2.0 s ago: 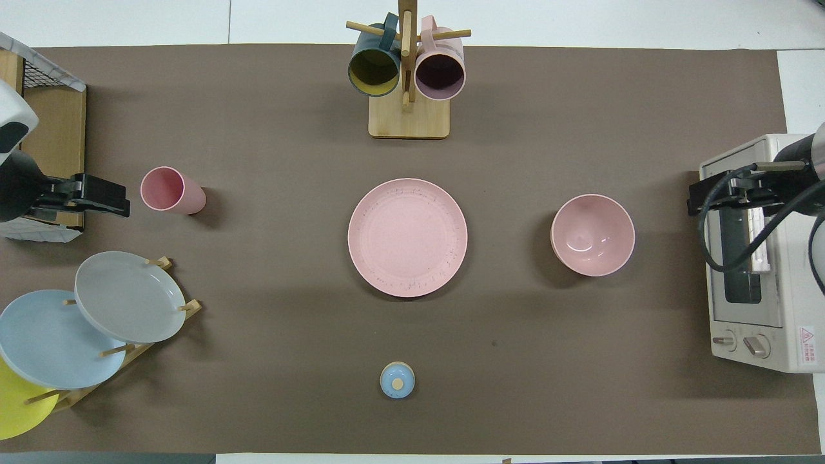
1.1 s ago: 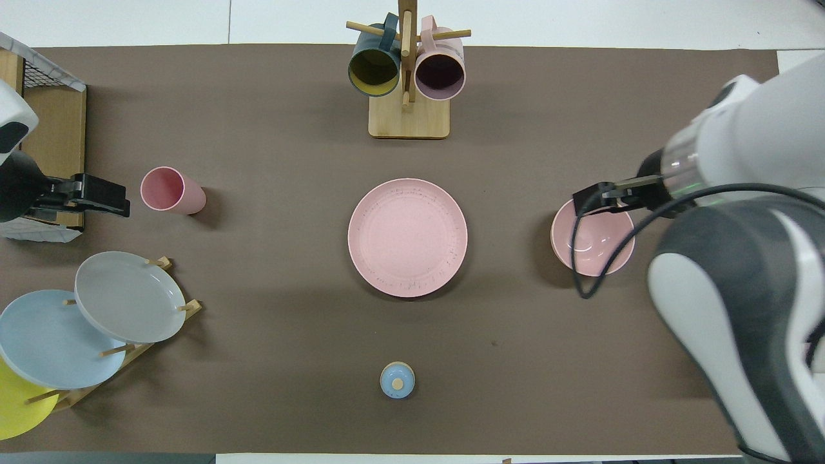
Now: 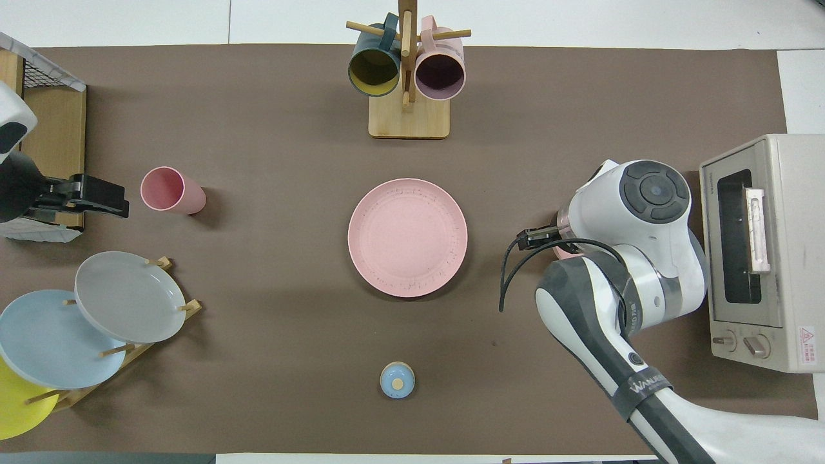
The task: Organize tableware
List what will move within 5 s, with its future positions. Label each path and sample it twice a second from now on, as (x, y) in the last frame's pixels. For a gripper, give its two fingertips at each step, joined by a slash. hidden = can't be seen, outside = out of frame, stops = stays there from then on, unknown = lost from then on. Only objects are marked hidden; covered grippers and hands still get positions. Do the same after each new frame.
pink bowl: (593, 235) (593, 235) (593, 235) hidden (422, 241) (416, 240) stops
pink cup: (173, 191) (173, 191) (173, 191) (173, 191) (173, 191) (173, 191) (173, 191) (173, 191) (164, 188) (222, 188) (302, 196)
robot's left gripper: (119, 208)/(49, 212) (119, 208)/(49, 212) (119, 206)/(49, 211) (140, 195)/(73, 199) (204, 184)/(151, 187) (205, 183)/(155, 187) (212, 187)/(165, 194) (195, 188)/(182, 191) (184, 184)/(181, 184) (208, 163)/(205, 164) (397, 194)/(394, 195)
robot's right gripper: (571, 236)/(531, 242) (560, 241)/(548, 243) (556, 242)/(554, 242) (508, 235)/(506, 236) (374, 253)/(372, 253) (378, 241)/(375, 241) (377, 245)/(375, 245) (381, 246)/(368, 247) (443, 211)/(397, 214) (671, 188)/(597, 200) (722, 218)/(649, 225)

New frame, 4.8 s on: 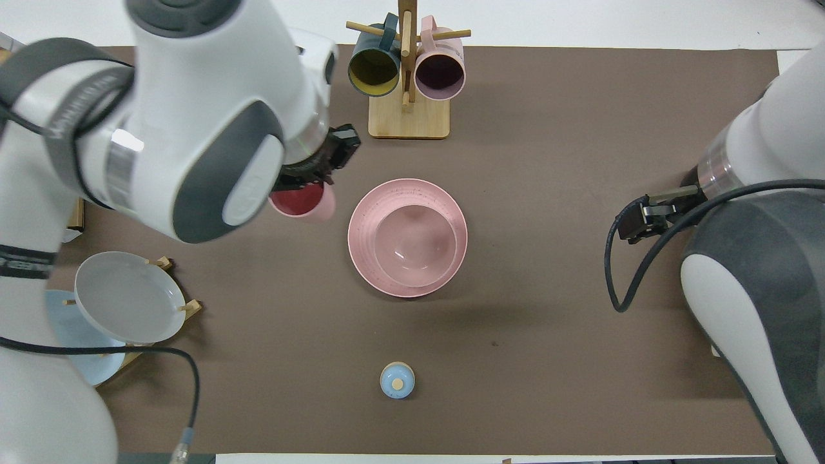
pink cup: (302, 196) hidden hidden hidden hidden hidden (418, 245) stops
robot's left gripper: (328, 177)/(325, 179) (417, 201)/(414, 203) (423, 216)/(421, 217) (427, 225)/(425, 226) (432, 232)/(430, 233) (442, 226)/(422, 239) (401, 190)/(353, 224) (200, 175)/(132, 203) (98, 217)/(26, 229) (109, 209)/(39, 218) (98, 214)/(25, 223)
robot's right gripper: (707, 225)/(634, 234) (736, 214)/(664, 223) (748, 215)/(676, 222) (749, 214)/(677, 221) (750, 214)/(678, 221) (755, 214)/(682, 220) (768, 214)/(695, 219) (774, 214)/(700, 219) stops

